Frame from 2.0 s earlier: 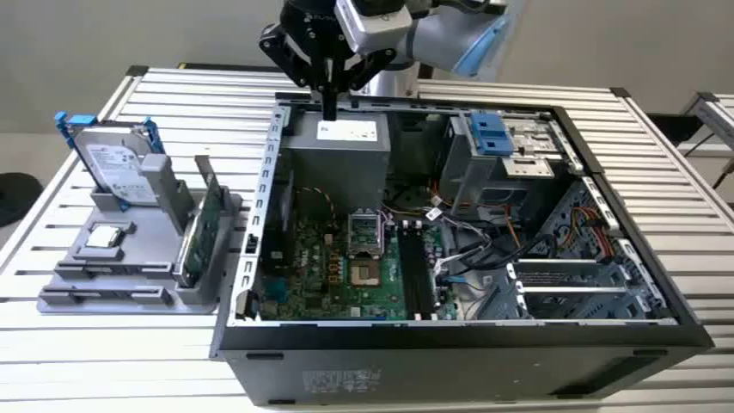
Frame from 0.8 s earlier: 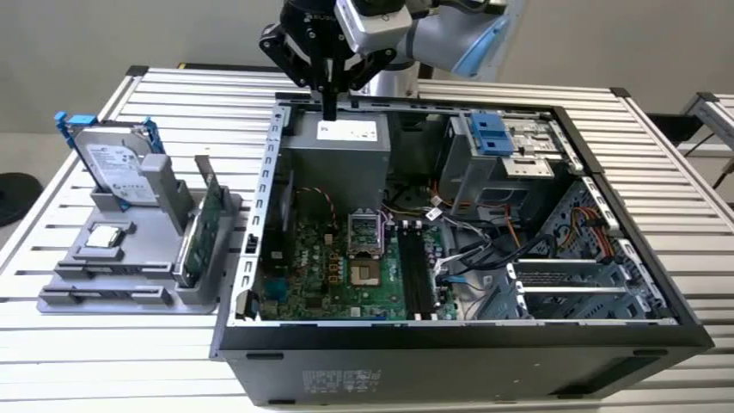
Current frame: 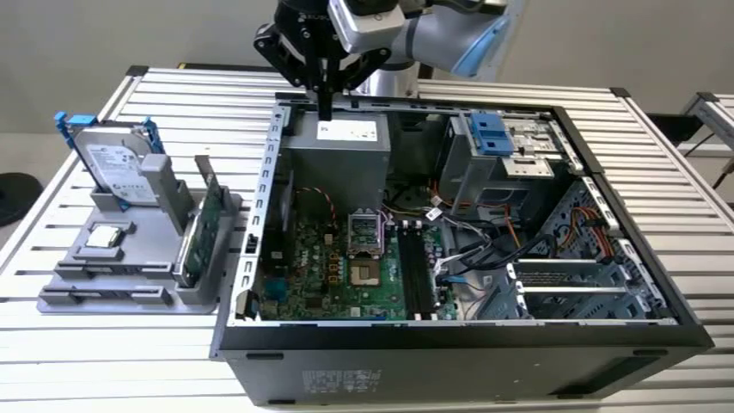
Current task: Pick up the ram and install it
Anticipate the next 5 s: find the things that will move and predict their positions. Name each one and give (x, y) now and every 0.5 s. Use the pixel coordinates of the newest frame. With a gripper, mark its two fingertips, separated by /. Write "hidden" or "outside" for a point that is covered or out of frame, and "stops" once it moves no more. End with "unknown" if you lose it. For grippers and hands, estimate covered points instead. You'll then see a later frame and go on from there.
gripper: (325, 117)/(325, 117) (318, 116)/(318, 116) (316, 116)/(316, 116) (312, 116)/(312, 116) (306, 116)/(306, 116) (301, 116)/(301, 116) (296, 116)/(296, 116) (290, 116)/(290, 116) (282, 116)/(282, 116) (274, 116)/(274, 116) (266, 115)/(266, 115)

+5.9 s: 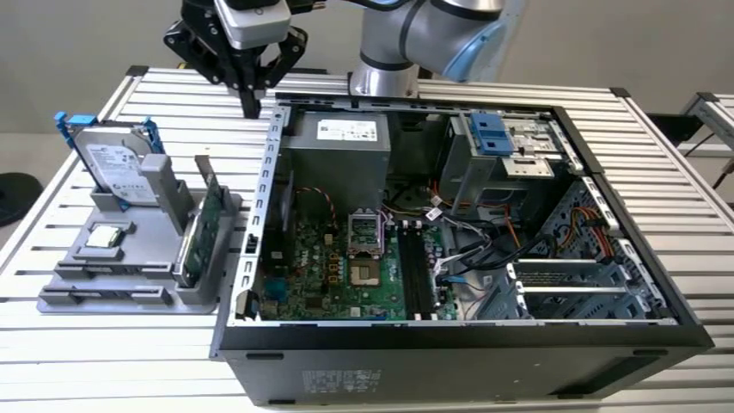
gripper: (252, 115)/(252, 115) (245, 115)/(245, 115) (237, 115)/(237, 115) (229, 115)/(229, 115) (220, 114)/(220, 114) (212, 114)/(212, 114) (203, 114)/(203, 114) (195, 114)/(195, 114) (187, 114)/(187, 114) (178, 114)/(178, 114) (168, 113)/(168, 113)

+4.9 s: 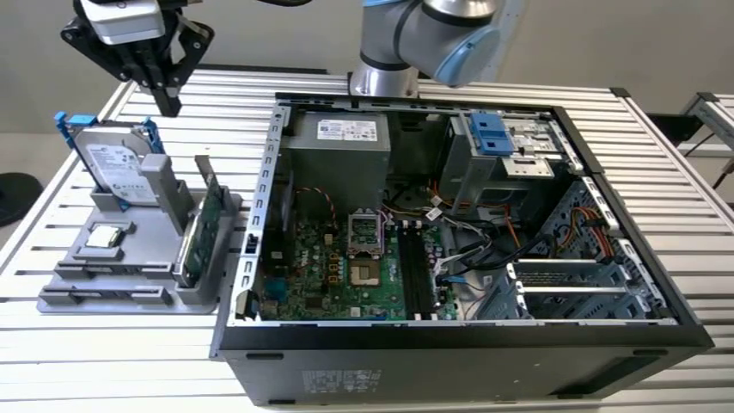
gripper: (170, 113)/(170, 113) (160, 113)/(160, 113) (150, 113)/(150, 113) (140, 113)/(140, 113) (129, 113)/(129, 113) (118, 112)/(118, 112) (108, 112)/(108, 112) (97, 112)/(97, 112) (87, 112)/(87, 112) (78, 112)/(78, 112) (70, 111)/(70, 111)

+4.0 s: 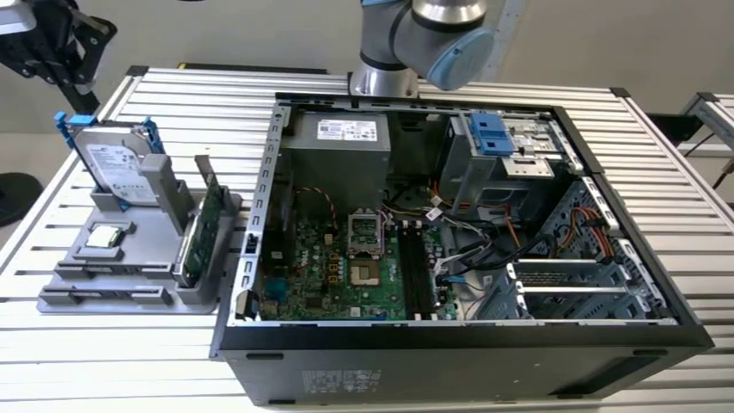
gripper: (87, 112)/(87, 112) (78, 112)/(78, 112) (70, 111)/(70, 111) (68, 111)/(68, 111) (67, 113)/(67, 113) (64, 116)/(64, 116) (62, 120)/(62, 120) (59, 124)/(59, 124) (57, 127)/(57, 127) (55, 130)/(55, 130) (53, 132)/(53, 132)

